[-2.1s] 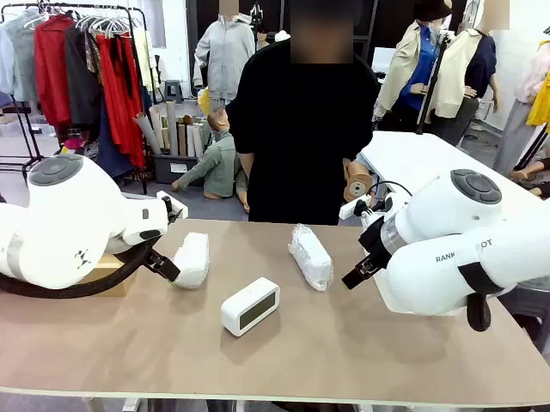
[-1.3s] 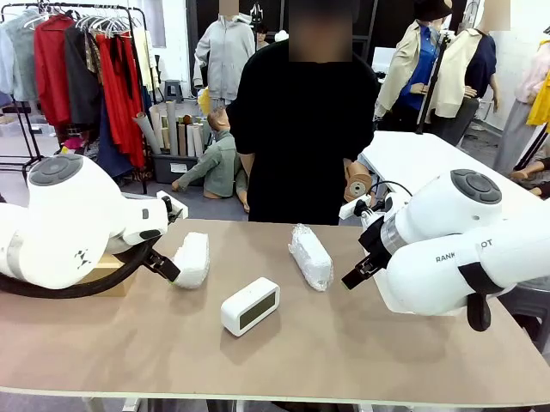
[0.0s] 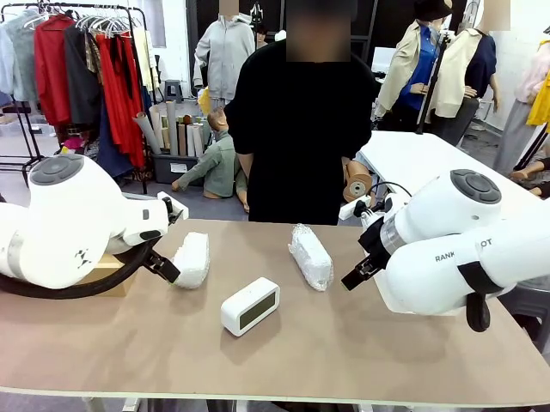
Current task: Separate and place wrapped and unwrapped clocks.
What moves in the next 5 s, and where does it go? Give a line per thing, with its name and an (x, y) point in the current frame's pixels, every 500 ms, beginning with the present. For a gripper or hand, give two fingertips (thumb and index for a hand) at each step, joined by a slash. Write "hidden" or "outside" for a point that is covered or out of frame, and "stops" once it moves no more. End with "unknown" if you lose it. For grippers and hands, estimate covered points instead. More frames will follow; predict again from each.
robot's left gripper: (173, 279)/(146, 261) (182, 280)/(159, 259) (180, 248)/(172, 225) (173, 232)/(169, 206) (175, 236)/(171, 210) (179, 232)/(179, 207) (169, 221)/(176, 198) (152, 208)/(162, 190) (150, 193)/(157, 177) (147, 191)/(152, 173) (138, 190)/(143, 172)
robot's right gripper: (372, 266)/(346, 285) (363, 274)/(338, 293) (354, 258)/(339, 281) (347, 235)/(337, 256) (347, 237)/(336, 257) (339, 226)/(338, 250) (342, 213)/(349, 234) (346, 189)/(354, 210) (352, 175)/(359, 196) (363, 163)/(369, 183) (378, 161)/(384, 178)

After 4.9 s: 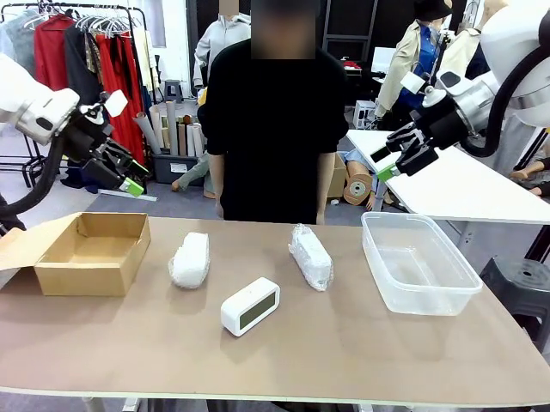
hand on the right: (317, 226)/(321, 233) (315, 227)/(319, 234) (318, 226)/(322, 233) (324, 224)/(329, 231) (321, 177)/(322, 181) (286, 203)/(280, 218) (273, 222)/(265, 240) (272, 226)/(264, 246) (274, 227)/(266, 246) stops
robot's left gripper: (139, 192)/(145, 174) (139, 182)/(144, 165) stops
robot's right gripper: (375, 160)/(380, 177) (388, 162)/(396, 179) (394, 159)/(403, 176) (394, 160)/(403, 176) (394, 160)/(403, 176) (394, 160)/(403, 176) (394, 160)/(403, 176) (394, 160)/(403, 176) (394, 160)/(403, 176) (393, 160)/(402, 176) (369, 160)/(377, 179)

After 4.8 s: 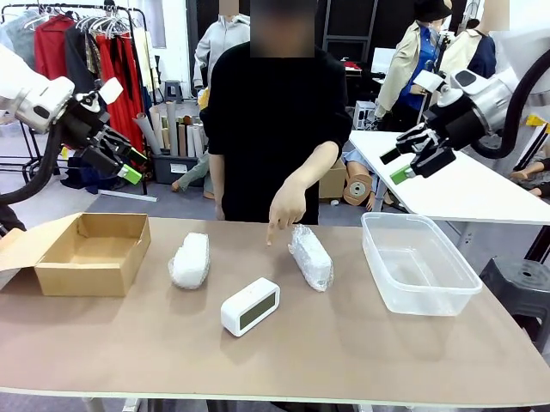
hand on the left: (224, 220)/(221, 228) (224, 220)/(220, 228) (222, 220)/(219, 228) (222, 220)/(218, 228) (223, 220)/(220, 228) (224, 220)/(221, 228) (225, 220)/(221, 228) (226, 219)/(222, 228) (228, 219)/(224, 227) (232, 218)/(228, 226) (238, 216)/(234, 224)
robot's right gripper: (382, 161)/(392, 179) (339, 176)/(348, 198) (303, 219)/(319, 246) (293, 238)/(311, 265) (293, 237)/(312, 264) (266, 256)/(288, 285) (247, 267)/(272, 294) (241, 280)/(267, 307) (237, 291)/(263, 318) (237, 297)/(263, 323) (244, 303)/(260, 320)

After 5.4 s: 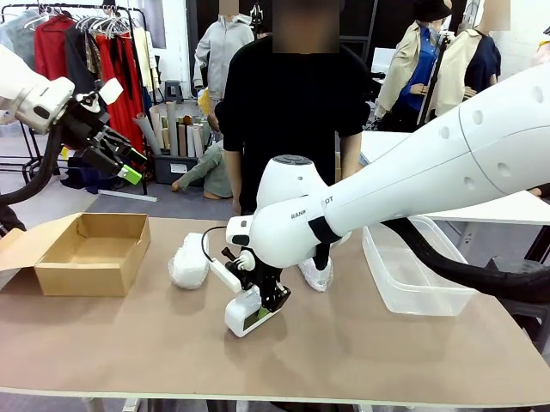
white digital clock: (253, 307) (249, 268) (255, 211) (262, 167) (262, 138) (261, 133) (261, 134) (261, 134) (279, 133) (308, 132) (352, 142)
robot's right gripper: (247, 304)/(260, 318) (235, 270)/(247, 286) (247, 208)/(253, 224) (258, 160)/(262, 175) (254, 131)/(257, 146) (254, 128)/(257, 143) (254, 129)/(257, 143) (254, 129)/(257, 143) (254, 130)/(257, 144) (299, 130)/(301, 139) (351, 138)/(349, 146)

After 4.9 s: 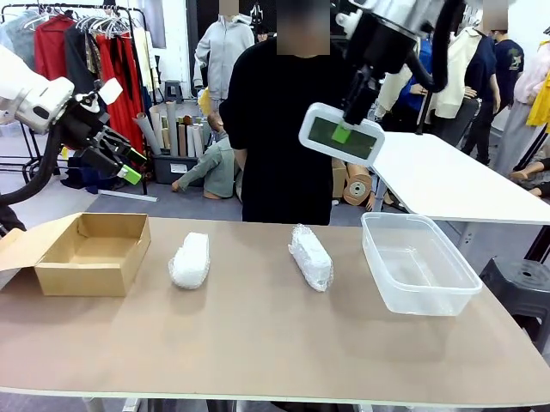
white digital clock: (342, 135) (387, 166) (418, 186) (424, 190) (423, 193) (424, 200) (425, 211) (423, 228) (422, 237) (421, 240) (420, 247)
robot's right gripper: (340, 133)/(339, 141) (397, 165)/(390, 177) (425, 181)/(414, 193) (425, 181)/(414, 193) (425, 184)/(414, 195) (426, 190)/(412, 197) (433, 208)/(417, 212) (429, 226)/(412, 227) (428, 236)/(411, 236) (428, 237)/(411, 238) (425, 246)/(408, 246)

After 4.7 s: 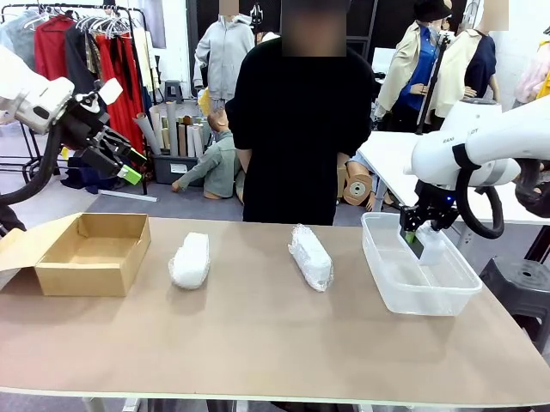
white digital clock: (421, 241) (419, 252) (416, 260) (414, 266) stops
robot's right gripper: (428, 239)/(410, 239) (423, 251)/(406, 250) (421, 259)/(404, 258) (419, 264)/(402, 264) (419, 268)/(402, 268) (425, 267)/(400, 267) (430, 261)/(398, 261) (431, 254)/(400, 256) (431, 256)/(399, 257) (431, 256)/(399, 257) (423, 237)/(394, 241)

